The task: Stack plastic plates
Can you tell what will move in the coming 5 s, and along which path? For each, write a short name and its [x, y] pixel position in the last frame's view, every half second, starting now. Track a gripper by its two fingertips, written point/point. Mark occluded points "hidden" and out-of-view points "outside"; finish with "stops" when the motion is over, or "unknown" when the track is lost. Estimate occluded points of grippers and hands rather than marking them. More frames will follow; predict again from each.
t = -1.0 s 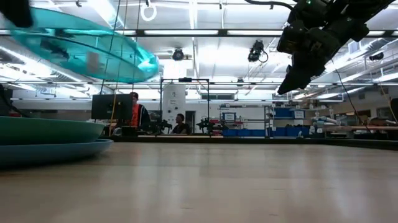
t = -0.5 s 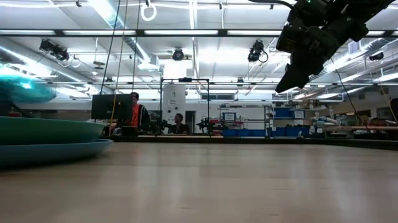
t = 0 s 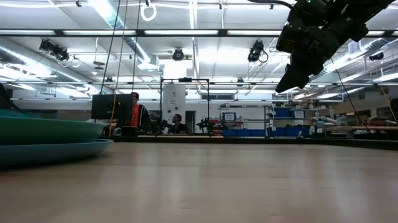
robot's left gripper: outside outside outside [75, 1]/[71, 5] [96, 34]/[95, 34] [119, 17]/[118, 16] outside [110, 22]/[110, 22] [110, 22]/[109, 21] [104, 21]/[104, 20] [105, 54]/[104, 54]
robot's right gripper: [279, 88]/[278, 91] [280, 87]/[278, 90] [279, 87]/[278, 90] [274, 70]/[272, 74] [277, 40]/[276, 43] [300, 33]/[298, 38] [323, 29]/[320, 34] [307, 39]/[306, 44] [304, 50]/[303, 55] [306, 41]/[305, 46] [307, 64]/[305, 66]

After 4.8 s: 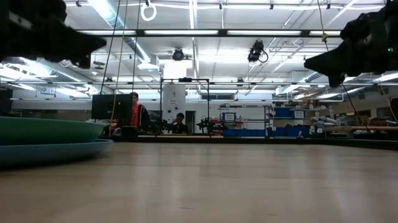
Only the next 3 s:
robot's left gripper: [105, 38]/[104, 38] [99, 44]/[98, 43] [60, 14]/[58, 12] [58, 16]/[56, 15] stops

